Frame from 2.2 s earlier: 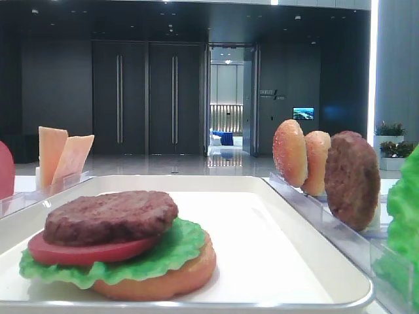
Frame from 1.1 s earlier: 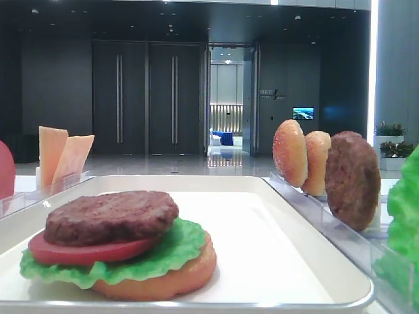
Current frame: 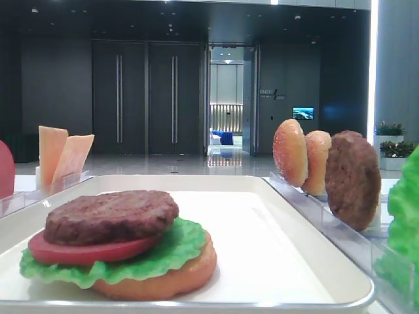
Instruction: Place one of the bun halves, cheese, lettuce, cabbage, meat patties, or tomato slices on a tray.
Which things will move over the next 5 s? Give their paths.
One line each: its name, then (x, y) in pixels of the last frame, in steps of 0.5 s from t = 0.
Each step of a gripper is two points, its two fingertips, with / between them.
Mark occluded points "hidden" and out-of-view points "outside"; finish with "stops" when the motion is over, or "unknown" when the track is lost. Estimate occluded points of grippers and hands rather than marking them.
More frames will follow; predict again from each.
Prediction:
black robot gripper: outside outside outside (0, 79)/(13, 77) (0, 84)/(14, 83) (0, 100)/(14, 99) (3, 94)/(36, 93) (21, 96)/(67, 95) (46, 111)/(92, 109) (72, 125)/(117, 124) (77, 133)/(122, 131)

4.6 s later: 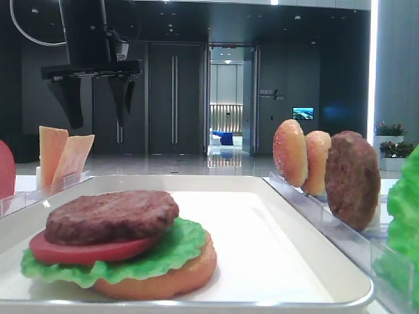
orange cheese slice: (71, 164) (71, 164) (71, 164) (71, 164) (71, 164) (71, 164) (71, 163) (72, 163) (72, 163) (73, 156) (82, 131)
black robot gripper: (77, 128)/(122, 127) (77, 134)/(122, 132) (77, 139)/(122, 138) (77, 148)/(124, 146) (75, 149)/(123, 148) (74, 149)/(118, 148) (75, 149)/(106, 148) (75, 148)/(93, 148) (76, 148)/(82, 148) (77, 139)/(82, 140) (81, 113)/(87, 114)

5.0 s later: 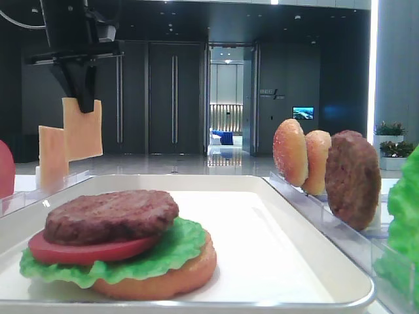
orange cheese slice: (83, 129) (71, 104) (109, 66) (132, 51) (141, 65) (138, 88) (136, 106) (141, 135) (124, 166) (111, 178) (114, 181)
black robot gripper: (82, 111)/(87, 112) (71, 85)/(76, 86) (103, 46)/(109, 45) (123, 31)/(128, 29) (131, 42)/(137, 39) (129, 59)/(135, 55) (127, 73)/(133, 68) (131, 103)/(138, 99) (114, 132)/(122, 127) (102, 148)/(109, 142) (103, 155)/(111, 150)

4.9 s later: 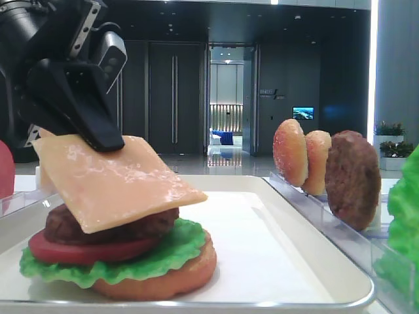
orange cheese slice: (115, 180) (113, 183) (109, 185) (107, 187) (113, 197) (116, 199) stops
black robot gripper: (103, 154)/(111, 148) (101, 159)/(109, 153) (97, 164)/(104, 159) (96, 167)/(103, 162) (88, 181)/(128, 138) (69, 149)/(111, 112) (28, 107)/(70, 87) (1, 86)/(12, 74) outside outside outside

